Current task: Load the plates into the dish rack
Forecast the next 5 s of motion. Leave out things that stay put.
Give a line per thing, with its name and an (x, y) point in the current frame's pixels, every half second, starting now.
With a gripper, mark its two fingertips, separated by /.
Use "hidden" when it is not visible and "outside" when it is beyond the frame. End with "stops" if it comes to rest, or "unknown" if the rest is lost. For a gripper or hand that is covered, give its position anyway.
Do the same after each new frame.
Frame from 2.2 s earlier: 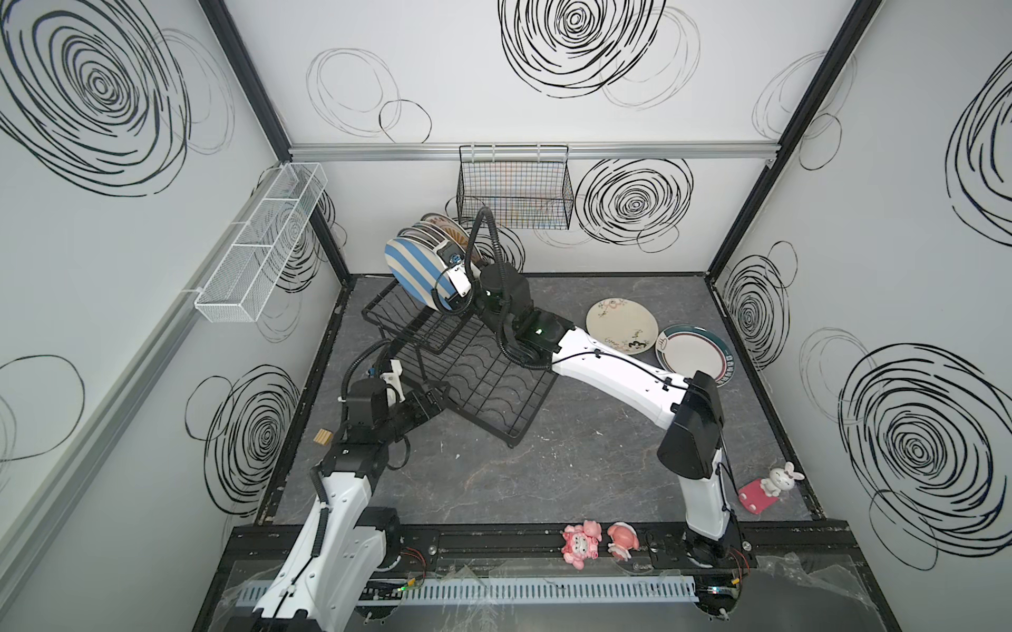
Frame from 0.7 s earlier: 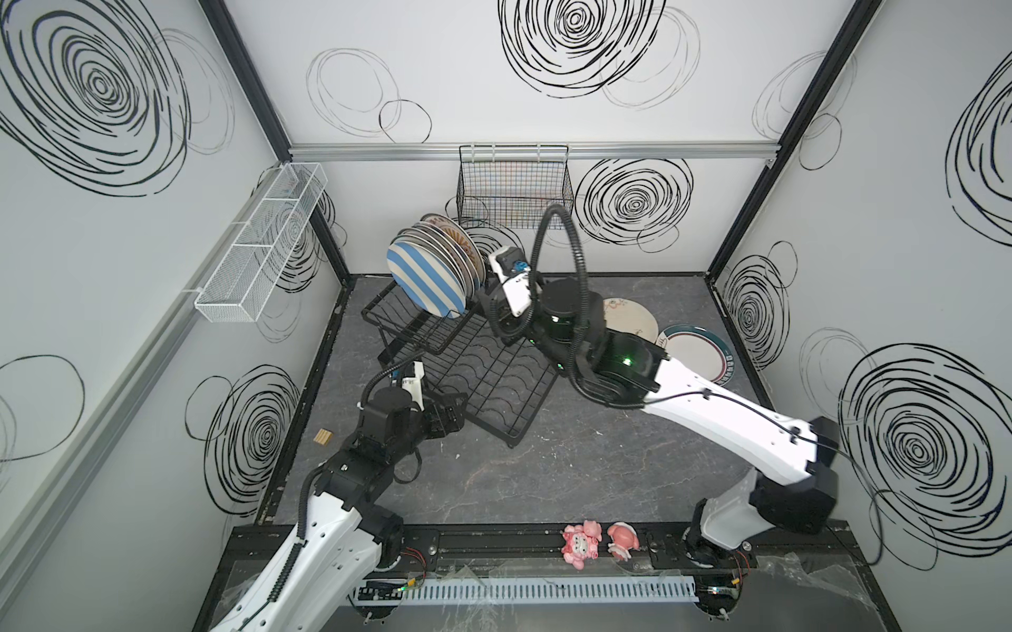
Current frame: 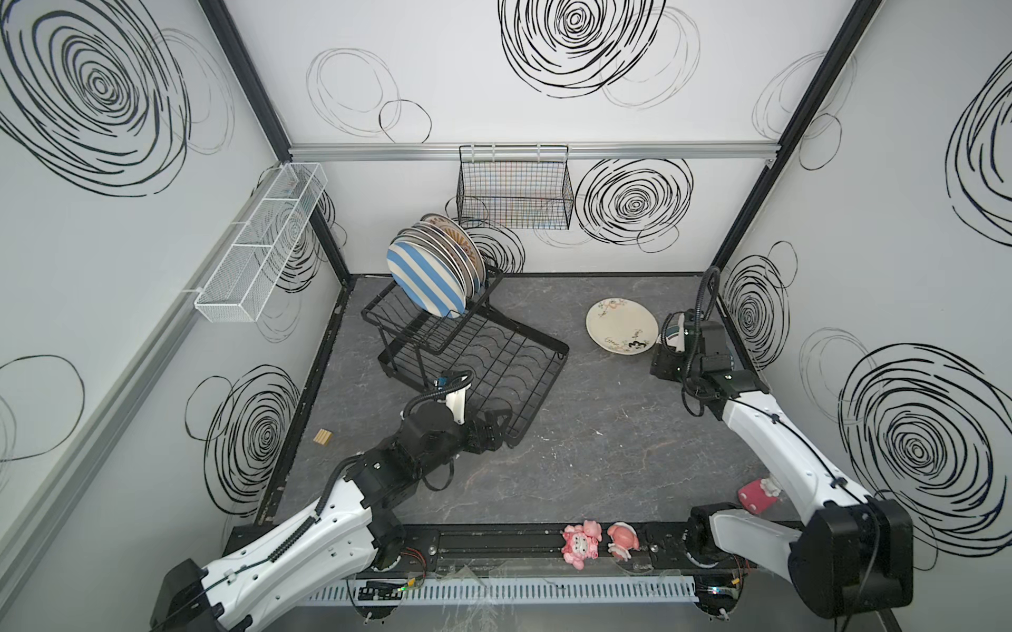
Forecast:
white plate with green and red rim: (694, 355) (694, 359) (692, 364) (683, 375) (641, 395) (609, 405) stops
robot's left gripper: (479, 410)/(511, 413) (481, 399)/(511, 400) (481, 398)/(510, 399) (480, 391)/(509, 392) (492, 401)/(519, 404) (511, 413)/(540, 419) (531, 407)/(562, 415) (531, 404)/(561, 412) (517, 395)/(547, 400) (497, 399)/(527, 402) (464, 402)/(493, 397)
robot's right gripper: (651, 352)/(679, 357) (646, 351)/(670, 359) (647, 354)/(670, 363) (634, 364)/(657, 372) (597, 396)/(619, 401) (569, 422)/(588, 424) (624, 412)/(646, 423) (629, 426)/(649, 439) (631, 418)/(646, 429) (628, 412)/(636, 418) (632, 414)/(634, 416)

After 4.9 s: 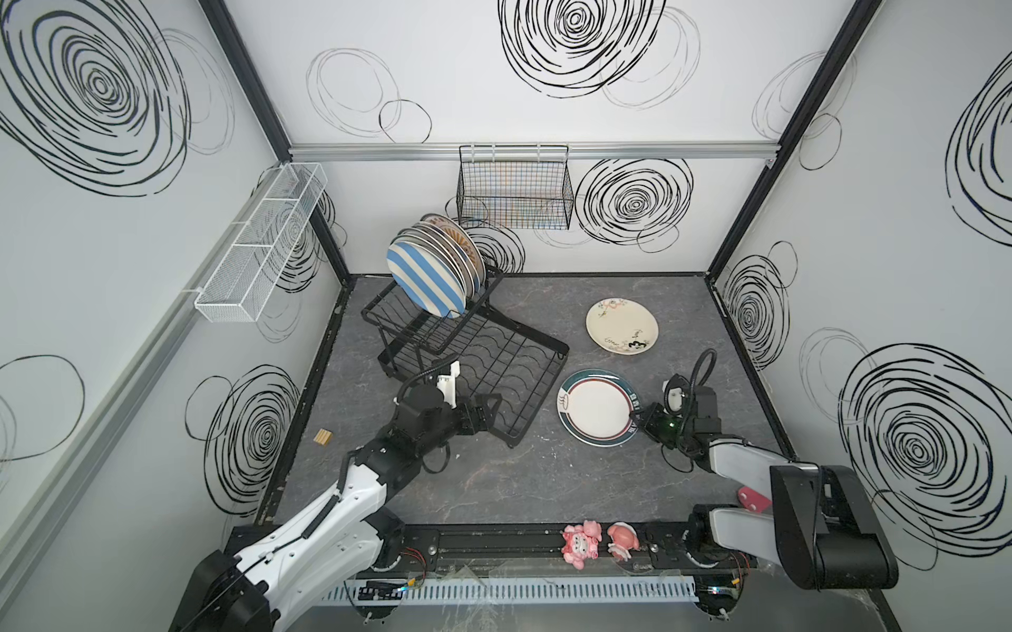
white plate with green and red rim: (599, 408) (617, 393) (569, 336) (518, 296) (456, 288) (435, 278) (430, 277) (424, 278) stops
robot's left gripper: (471, 401)/(500, 398) (439, 409)/(467, 397) (427, 409)/(453, 393) (422, 402)/(449, 386) (419, 401)/(444, 385) (419, 401)/(444, 384) (419, 401)/(444, 384) (417, 401)/(442, 383) (406, 398)/(430, 379) stops
robot's right gripper: (631, 415)/(633, 416) (649, 393)/(650, 394) (619, 325)/(621, 325) (556, 286)/(557, 285) (491, 274)/(493, 273) (468, 266)/(470, 264) (463, 264)/(465, 263) (454, 268)/(455, 267) (444, 271)/(446, 270) (445, 267)/(446, 266) (447, 263)/(449, 262)

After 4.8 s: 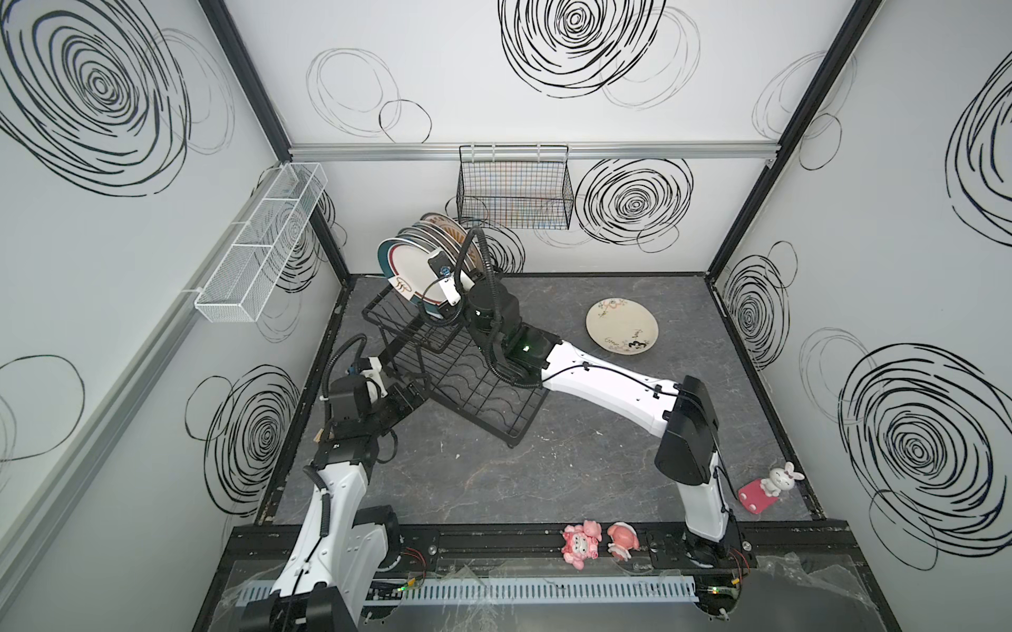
robot's left gripper: (407, 398)/(430, 379) (408, 398)/(431, 379) (408, 398)/(431, 379) (408, 398)/(431, 379) (408, 398)/(431, 379) (408, 398)/(431, 379) (408, 398)/(431, 379) (408, 397)/(431, 378) (407, 395)/(431, 378) (437, 405)/(465, 395) (464, 407)/(496, 404)
robot's right gripper: (445, 266)/(447, 265) (450, 261)/(451, 260) (454, 262)/(455, 261) (454, 267)/(456, 265) (444, 268)/(445, 267) (436, 270)/(437, 269) (435, 273)/(440, 271) (428, 277)/(447, 265) (453, 274)/(487, 254) (584, 325)/(614, 319) (597, 335)/(621, 338)

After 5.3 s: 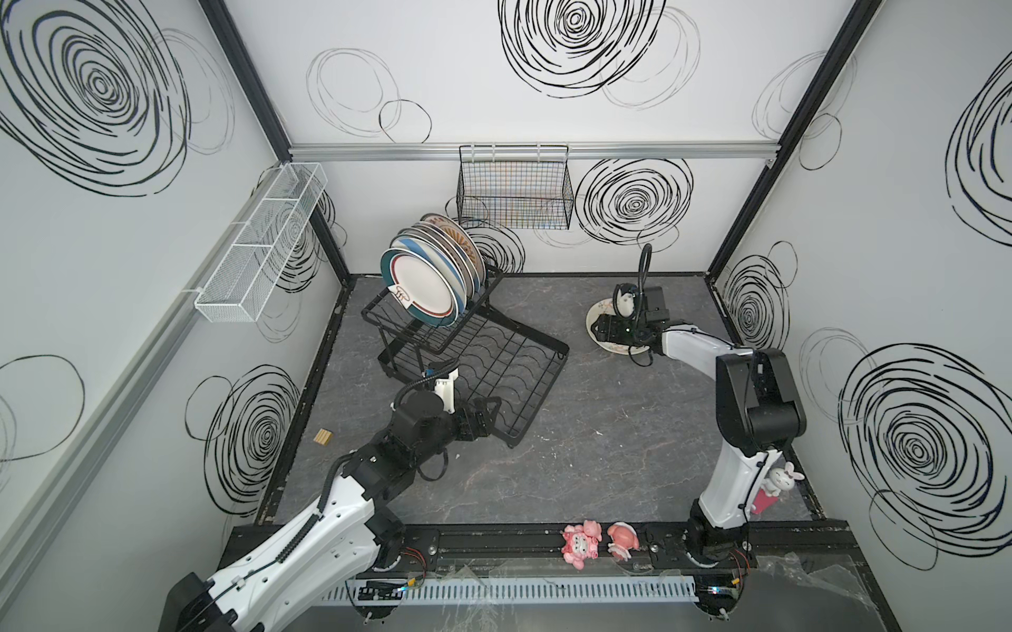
cream floral plate: (621, 325) (621, 326) (620, 336) (619, 353) stops
robot's left gripper: (468, 402)/(500, 401) (472, 392)/(505, 394) (474, 392)/(507, 394) (476, 382)/(509, 386) (477, 383)/(509, 385) (453, 395)/(483, 391) (435, 406)/(460, 394) (431, 406)/(455, 392) stops
robot's right gripper: (591, 327)/(613, 330) (587, 338)/(609, 342) (591, 352)/(614, 356) (601, 382)/(625, 386) (638, 388)/(659, 401) (646, 386)/(658, 400) (647, 380)/(658, 394) (645, 371)/(655, 383) (644, 369)/(650, 376) (646, 371)/(647, 372) (653, 364)/(654, 365)

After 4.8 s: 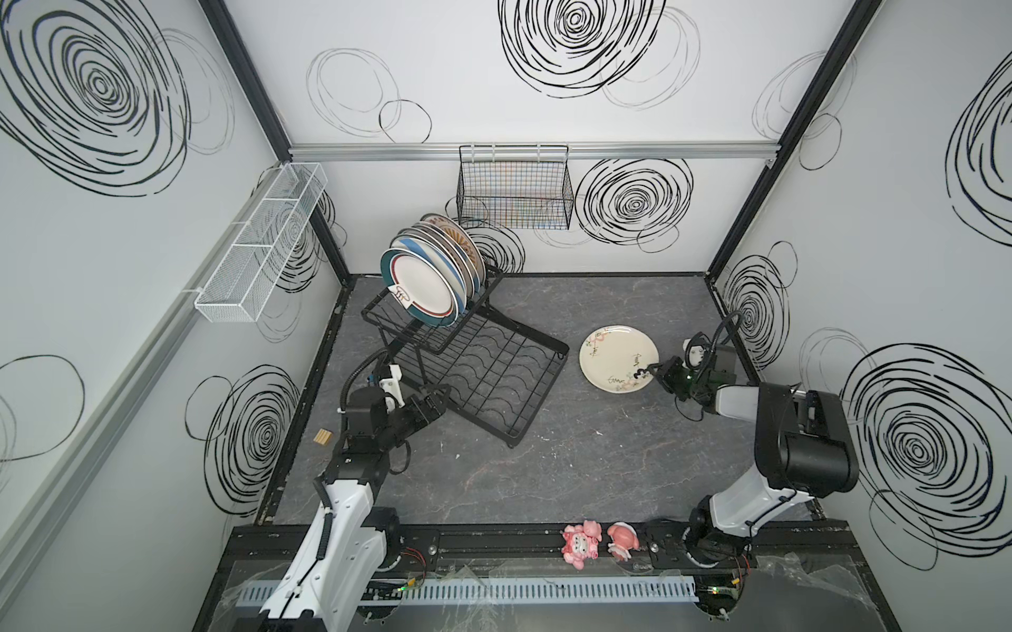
cream floral plate: (618, 359) (628, 343) (574, 303) (484, 291) (440, 288) (426, 284) (422, 281) (419, 279) (416, 282) (415, 287) (413, 290)
robot's right gripper: (649, 366)/(650, 367) (658, 346)/(659, 347) (611, 294)/(613, 294) (518, 281)/(520, 280) (471, 279)/(473, 278) (460, 278)/(462, 277) (450, 273)/(452, 272) (449, 273)/(450, 272) (449, 276)/(450, 275) (448, 284)/(449, 283) (436, 288)/(438, 287)

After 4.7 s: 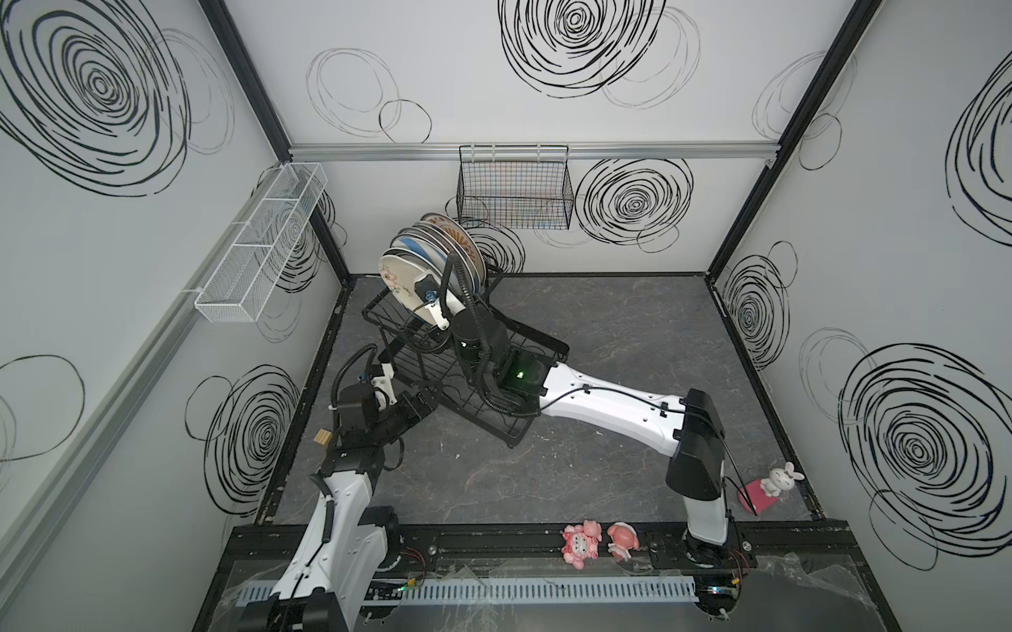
robot's left gripper: (422, 403)/(442, 386) (418, 403)/(439, 385) (405, 400)/(429, 381) (366, 394)/(396, 371) (367, 404)/(396, 380) (371, 407)/(400, 384) (375, 404)/(403, 382) stops
robot's right gripper: (442, 286)/(444, 285) (434, 287)/(435, 286) (428, 279)/(442, 270) (466, 293)/(499, 272) (567, 365)/(597, 359) (546, 375)/(574, 372) (554, 364)/(582, 363) (604, 351)/(631, 356) (568, 350)/(594, 351) (554, 367)/(581, 367) (564, 361)/(592, 361)

